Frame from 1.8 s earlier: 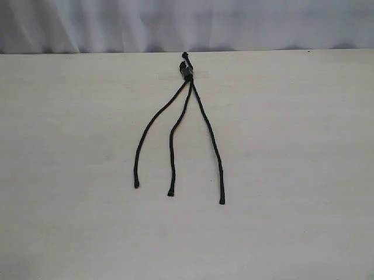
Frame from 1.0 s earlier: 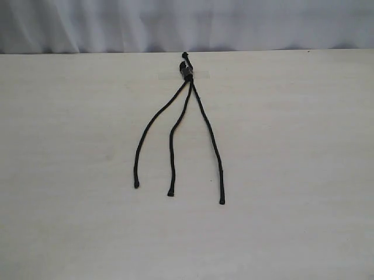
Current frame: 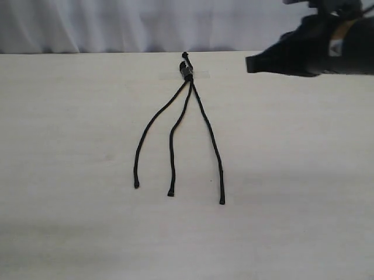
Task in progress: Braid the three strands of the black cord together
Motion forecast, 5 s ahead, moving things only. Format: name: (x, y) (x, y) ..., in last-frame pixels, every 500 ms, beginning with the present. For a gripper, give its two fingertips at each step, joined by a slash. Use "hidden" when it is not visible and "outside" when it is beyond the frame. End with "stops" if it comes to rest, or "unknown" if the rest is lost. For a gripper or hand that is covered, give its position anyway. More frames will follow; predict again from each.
black three-strand cord: (181, 128) (181, 128) (181, 128) (181, 128) (181, 128) (180, 126) (174, 120) (167, 118) stops
robot's left gripper: outside (92, 29)/(92, 29) (135, 113)/(135, 113) (152, 132)/(168, 140) (163, 149)/(185, 163) (173, 157)/(174, 158) (127, 93)/(128, 93) (101, 118)/(101, 119) (92, 123)/(111, 129) (66, 28)/(67, 28) (60, 17)/(60, 17)
robot's right gripper: (270, 54)/(273, 54) (232, 98)/(234, 97) (236, 108)/(238, 107) (233, 111)/(239, 109) (244, 111)/(254, 108) (245, 111)/(254, 108) (245, 111)/(254, 108) (244, 110)/(254, 107) (243, 112)/(253, 110) (136, 160)/(151, 149) (134, 175)/(143, 168)

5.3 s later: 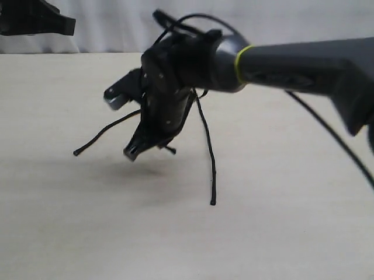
black three-strand cord: (171, 116) (180, 113) (177, 119) (178, 121) (185, 119) (186, 121) (186, 121) (186, 121) (183, 120) (177, 116) (178, 115)
robot's left gripper: (60, 17)/(60, 17) (60, 17)/(60, 17) (60, 19)/(60, 19) (60, 19)/(60, 19) (60, 19)/(60, 19) (61, 21)/(61, 21) (144, 92)/(147, 93) (175, 149)/(192, 165) (187, 157)/(189, 159) (140, 113)/(141, 113) (133, 133)/(133, 134)
robot's right gripper: (156, 145)/(158, 143) (244, 115)/(247, 114) (231, 156)/(233, 155) (187, 149)/(189, 148) (266, 105)/(268, 105) (257, 136)/(287, 130) (279, 66)/(289, 64) (283, 65)/(285, 65) (283, 65)/(285, 65) (283, 65)/(285, 65) (280, 73)/(282, 73)

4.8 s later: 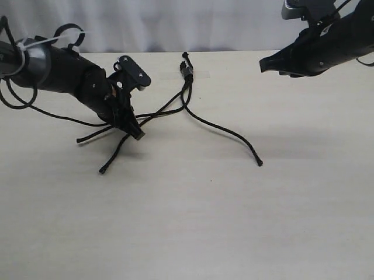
black three-strand cord: (172, 114) (185, 117) (186, 120) (183, 121) (183, 122) (183, 122) (185, 118) (189, 116) (183, 123) (186, 125) (188, 127)
robot's left gripper: (126, 119)/(127, 120) (188, 154)/(188, 155) (145, 126)/(146, 126) (136, 135)/(147, 143) (130, 56)/(132, 57) outside stops
robot's right gripper: (281, 69)/(284, 69) (279, 73)/(281, 72) (279, 73)/(281, 72) (278, 73)/(280, 72) (222, 92)/(239, 87) (168, 168)/(185, 154) (189, 161)/(191, 159) (225, 112)/(226, 111) (217, 147)/(218, 145) (221, 129)/(222, 127) (221, 162)/(222, 160)

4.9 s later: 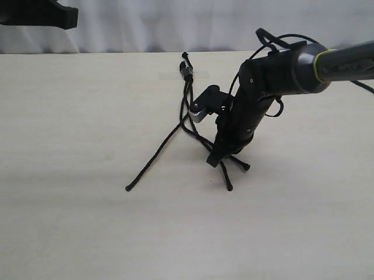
robot's right gripper: (223, 157)/(224, 156) (179, 196)/(180, 194) (213, 155)/(214, 153) (180, 177)/(196, 156) (196, 177)/(200, 170) (232, 147)/(234, 145) (225, 143)/(248, 119) (247, 27)/(250, 25) (307, 41)/(311, 38) (352, 13)/(356, 10) (353, 12)/(357, 10)

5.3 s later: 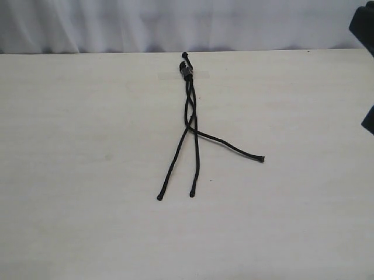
robot's right gripper: (353, 12)/(357, 10) (353, 12)/(357, 10) (353, 12)/(357, 10) (353, 12)/(357, 10) (327, 129)/(330, 127) (350, 178)/(353, 176) outside outside outside outside outside

